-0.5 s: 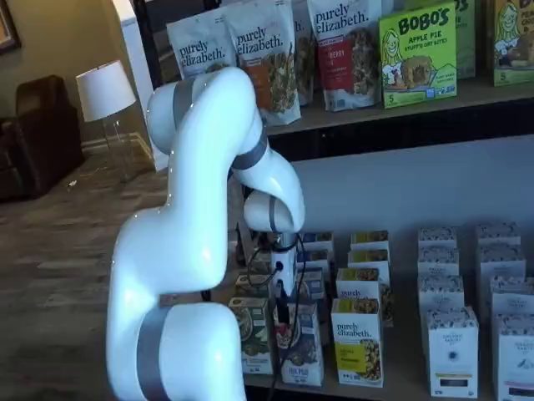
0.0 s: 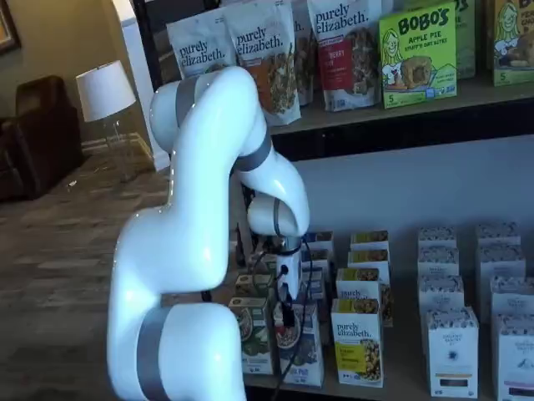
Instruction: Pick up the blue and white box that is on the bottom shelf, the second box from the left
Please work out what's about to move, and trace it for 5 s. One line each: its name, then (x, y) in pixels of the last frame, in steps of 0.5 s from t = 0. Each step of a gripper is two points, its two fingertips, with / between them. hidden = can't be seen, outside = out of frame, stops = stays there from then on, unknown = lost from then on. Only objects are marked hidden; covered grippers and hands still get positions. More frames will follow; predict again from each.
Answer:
gripper: (290, 322)/(296, 299) (291, 322)/(297, 298) (291, 318)/(297, 295) (292, 317)/(298, 294) (293, 319)/(299, 296) (294, 324)/(299, 302) (295, 332)/(300, 309) (295, 336)/(301, 313) (297, 336)/(301, 317) stops

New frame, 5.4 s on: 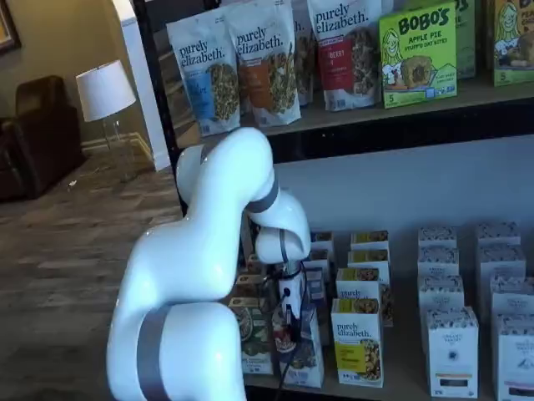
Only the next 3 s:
blue and white box: (298, 345) (297, 348) (295, 350) (293, 350) (290, 347) (286, 342) (282, 338)
gripper: (296, 336)/(300, 322) (294, 335)/(298, 321) (290, 336)/(293, 322) (287, 334)/(291, 320) (284, 333)/(288, 319) (282, 329)/(286, 314) (277, 321)/(281, 306)

